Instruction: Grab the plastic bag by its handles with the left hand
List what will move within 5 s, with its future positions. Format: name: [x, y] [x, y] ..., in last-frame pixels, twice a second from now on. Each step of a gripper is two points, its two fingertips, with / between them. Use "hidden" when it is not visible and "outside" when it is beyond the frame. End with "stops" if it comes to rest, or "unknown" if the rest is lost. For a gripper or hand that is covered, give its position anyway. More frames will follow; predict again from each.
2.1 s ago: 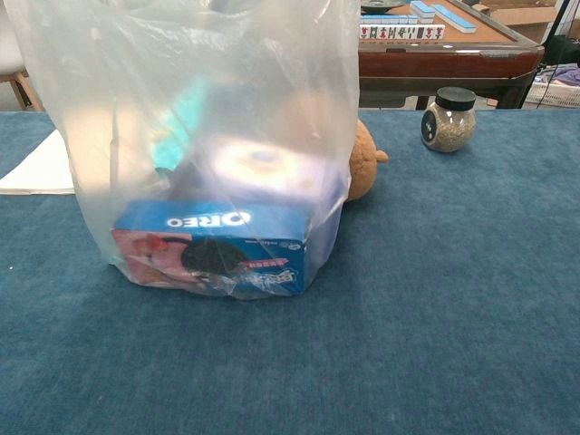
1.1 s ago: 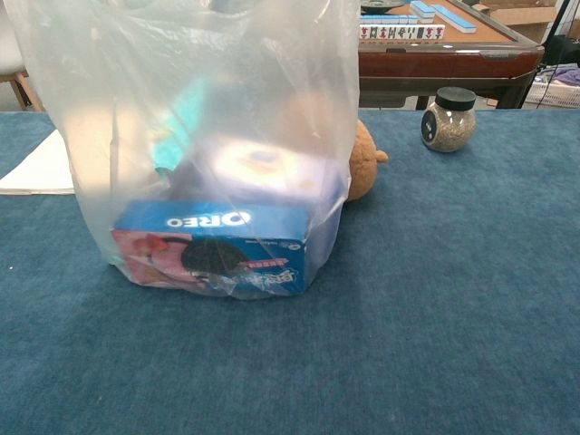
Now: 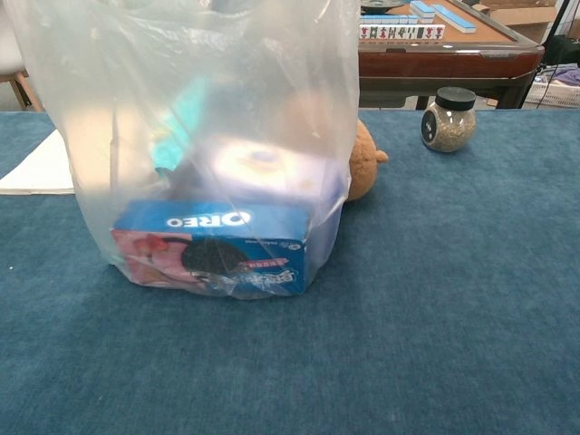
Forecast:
left gripper: outside outside outside outside outside outside outside outside outside [110, 23]/[143, 0] [127, 28]/[162, 0]

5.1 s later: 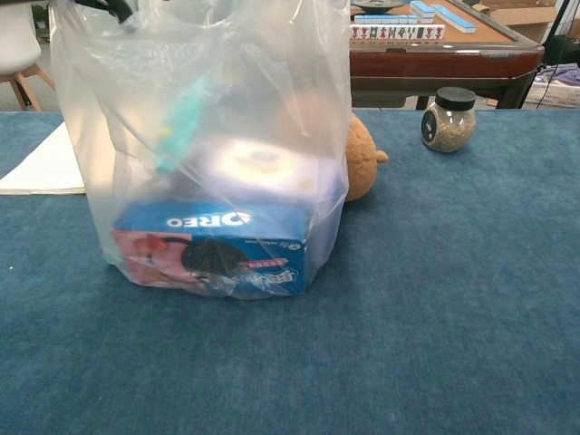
translucent plastic bag with groceries: [207, 140] [208, 140] [213, 142] [219, 144] [225, 147] [227, 148] [228, 148] [231, 148] [232, 148] [229, 148] [225, 148]
left gripper: [131, 30]/[167, 0] [147, 35]/[181, 5] [174, 36]/[208, 7] [201, 31]/[232, 6] [222, 25]/[249, 3] [232, 38]/[264, 13] [244, 47]/[281, 19] [264, 38]/[299, 10] [275, 30]/[305, 3] [282, 32]/[296, 14] [283, 34]/[284, 26]

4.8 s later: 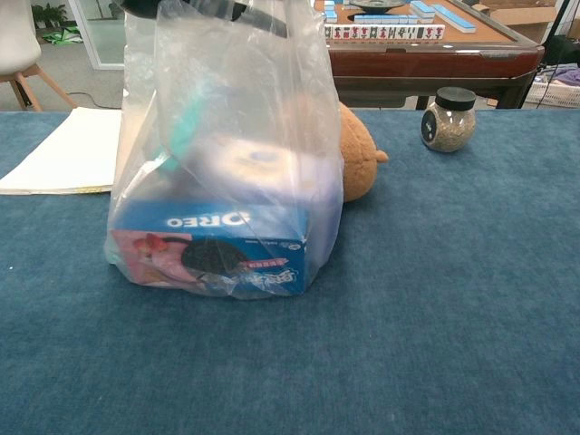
translucent plastic bag with groceries: [226, 149] [225, 147] [224, 146] [227, 145] [231, 146] [237, 145] [236, 144] [239, 142] [237, 139] [232, 138] [226, 136]
left gripper: [285, 36]/[287, 28] [278, 31]/[280, 24] [278, 23]/[279, 16] [289, 17]/[290, 10] [305, 22]/[307, 14] [328, 16]/[330, 9] outside outside outside outside outside

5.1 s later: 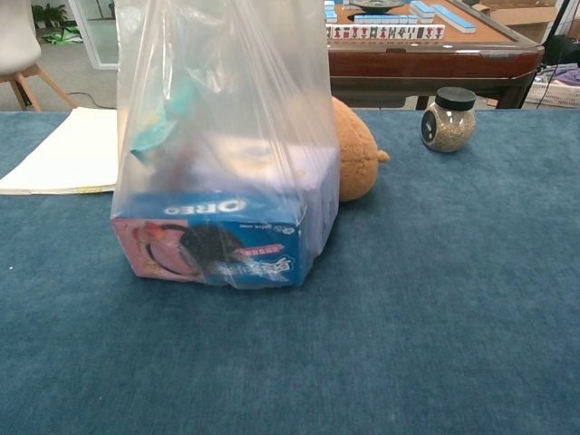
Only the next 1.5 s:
translucent plastic bag with groceries: [225, 135] [219, 128] [221, 102] [202, 95]

